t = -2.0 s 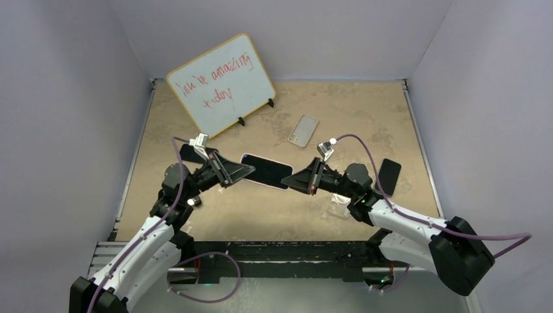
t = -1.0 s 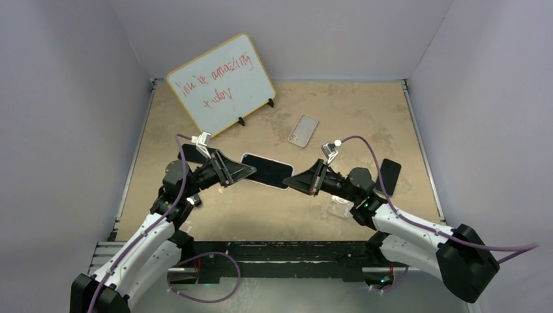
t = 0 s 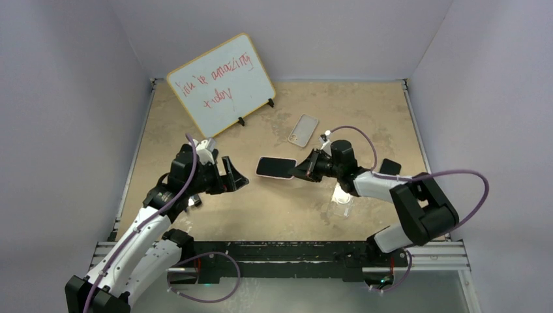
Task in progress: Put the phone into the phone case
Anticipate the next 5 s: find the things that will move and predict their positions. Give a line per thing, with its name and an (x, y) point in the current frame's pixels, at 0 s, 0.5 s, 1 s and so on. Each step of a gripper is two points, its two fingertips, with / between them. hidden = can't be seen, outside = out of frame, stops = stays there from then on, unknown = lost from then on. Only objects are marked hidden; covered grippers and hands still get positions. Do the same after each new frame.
clear phone case: (343, 198) (343, 198) (343, 198) (343, 198) (343, 198) (338, 196) (310, 207) (301, 209) (296, 210) stops
robot's left gripper: (229, 182)/(247, 180) (225, 181)/(244, 179) (219, 182)/(239, 179) (218, 174)/(239, 172) (208, 165)/(231, 165) (207, 165)/(230, 165) (205, 165)/(229, 165) (203, 169)/(228, 165) (202, 175)/(219, 159) (196, 162)/(208, 144) (198, 166)/(209, 148)
robot's right gripper: (290, 172)/(290, 172) (285, 164)/(288, 166) (293, 164)/(302, 170) (318, 163)/(329, 171) (331, 181)/(340, 187) (327, 187)/(330, 189) (299, 199)/(299, 199) (281, 204)/(284, 204) (273, 198)/(293, 194) (275, 194)/(295, 191) (279, 195)/(299, 193)

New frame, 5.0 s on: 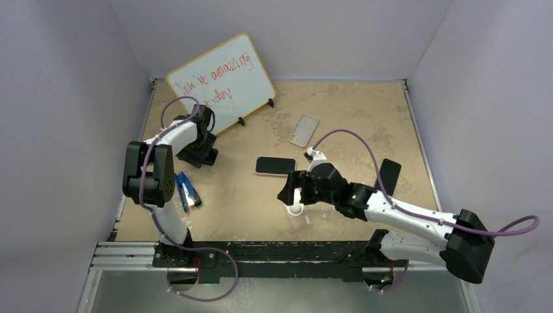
black phone: (199, 155) (199, 155) (199, 155) (199, 155) (199, 155) (200, 157) (208, 167) stops
robot's left gripper: (198, 166)/(208, 148) (199, 165)/(209, 147) (199, 165)/(210, 147) (199, 164)/(211, 146) (200, 164)/(211, 145) (201, 168)/(212, 152) (209, 181)/(220, 167) (211, 192)/(226, 175) (201, 174)/(215, 155) (201, 177)/(213, 157) (202, 177)/(213, 159)
robot's right gripper: (279, 196)/(300, 193) (280, 197)/(300, 194) (280, 197)/(300, 194) (280, 197)/(300, 194) (279, 197)/(300, 194) (279, 196)/(299, 194) (269, 192)/(287, 190) (250, 177)/(263, 177) (251, 173)/(266, 173) (257, 171)/(273, 170) (259, 174)/(275, 172)

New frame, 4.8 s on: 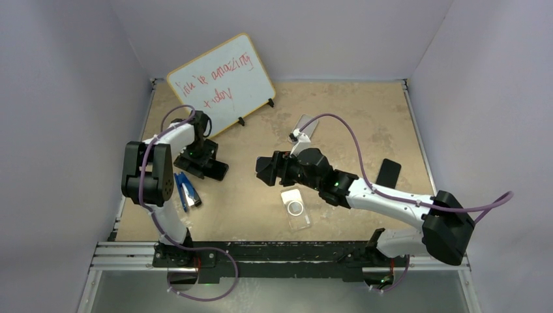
black phone: (209, 168) (210, 174) (219, 183) (229, 194) (232, 197) (244, 196) (275, 193) (296, 201) (298, 205) stops
robot's left gripper: (201, 178)/(213, 158) (204, 179)/(214, 164) (212, 190)/(224, 175) (223, 200)/(236, 185) (225, 203)/(238, 188) (228, 191)/(244, 177) (236, 180)/(250, 173) (254, 192)/(266, 188) (265, 199)/(276, 195) (274, 200)/(282, 198) (277, 200)/(285, 198)
robot's right gripper: (259, 174)/(275, 172) (259, 176)/(275, 174) (255, 184)/(269, 183) (241, 187)/(253, 186) (238, 198)/(244, 197) (247, 197)/(247, 197) (284, 198)/(284, 198) (305, 207)/(305, 207) (301, 212)/(302, 212) (296, 213)/(296, 213) (303, 215)/(311, 215)

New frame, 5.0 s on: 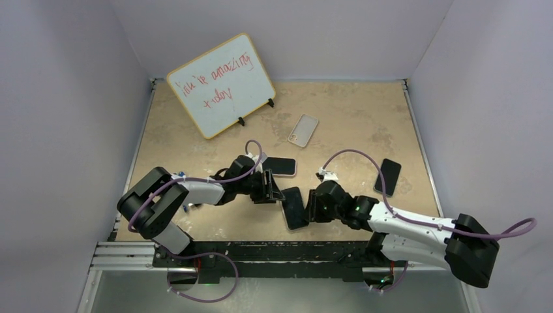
clear phone case: (295, 208) (294, 208) (292, 209) (289, 209) (290, 209) (292, 210) (292, 210) (290, 211) (288, 212) (286, 212) (281, 211)
black phone: (295, 208) (294, 208) (291, 209) (288, 209) (288, 209) (292, 210) (292, 210) (290, 211) (288, 212) (286, 212) (280, 211)
robot's left gripper: (277, 200)/(285, 198) (277, 200)/(285, 198) (281, 204)/(286, 203) (277, 206)/(283, 205) (278, 207)/(283, 206) (284, 209)/(286, 209) (283, 214)/(286, 213) (283, 216)/(286, 216) (278, 216)/(282, 214) (277, 216)/(278, 215) (272, 217)/(273, 217)
robot's right gripper: (303, 215)/(310, 215) (306, 210)/(311, 210) (297, 211)/(298, 211) (299, 207)/(303, 207) (300, 209)/(307, 209) (297, 211)/(303, 212) (298, 212)/(304, 212) (295, 209)/(300, 211) (295, 211)/(300, 213) (292, 210)/(296, 211) (287, 207)/(291, 209)

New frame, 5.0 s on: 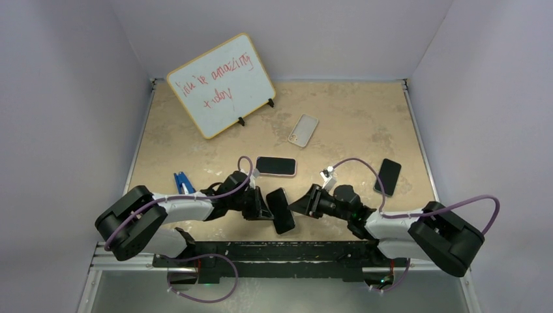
clear phone case: (281, 211) (281, 211) (279, 211) (276, 193) (278, 189) (275, 192) (271, 194) (269, 195) (268, 192) (269, 189) (272, 183)
black phone: (280, 211) (280, 211) (278, 211) (276, 193) (278, 189) (275, 192) (271, 194) (269, 195) (268, 192) (269, 189) (272, 183)
robot's left gripper: (272, 217)/(273, 217) (271, 217)/(272, 217) (259, 210)/(274, 208) (261, 185)/(270, 186) (267, 184)/(272, 188) (270, 180)/(269, 186) (267, 182)/(266, 183) stops
robot's right gripper: (287, 207)/(291, 209) (283, 212)/(284, 213) (283, 212)/(283, 212) (282, 198)/(282, 198) (284, 194)/(284, 194) (282, 194)/(282, 194) (275, 197)/(275, 197) (272, 200)/(271, 202) (271, 200)/(271, 200) (273, 199)/(270, 200) (273, 193)/(273, 193)

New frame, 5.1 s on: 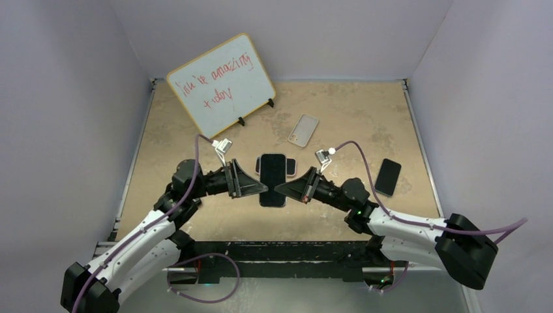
clear phone case: (273, 181) (272, 175) (273, 178) (276, 180) (294, 183) (314, 171) (315, 173) (317, 175) stops
black phone: (273, 181) (272, 175) (273, 178) (276, 180) (294, 183) (313, 171) (315, 173) (317, 175) stops
robot's left gripper: (265, 188)/(267, 187) (265, 195)/(266, 194) (265, 197)/(266, 197) (265, 199)/(266, 199) (243, 174)/(260, 179) (227, 164)/(249, 171) (220, 159)/(243, 167) stops
robot's right gripper: (275, 187)/(275, 187) (273, 182)/(274, 182) (273, 178)/(276, 179) (278, 172)/(278, 172) (301, 178)/(301, 178) (319, 165)/(319, 165) (319, 166)/(319, 166) (319, 168)/(323, 170) (330, 163)/(341, 169) (361, 162)/(371, 169) (376, 172)/(383, 177)

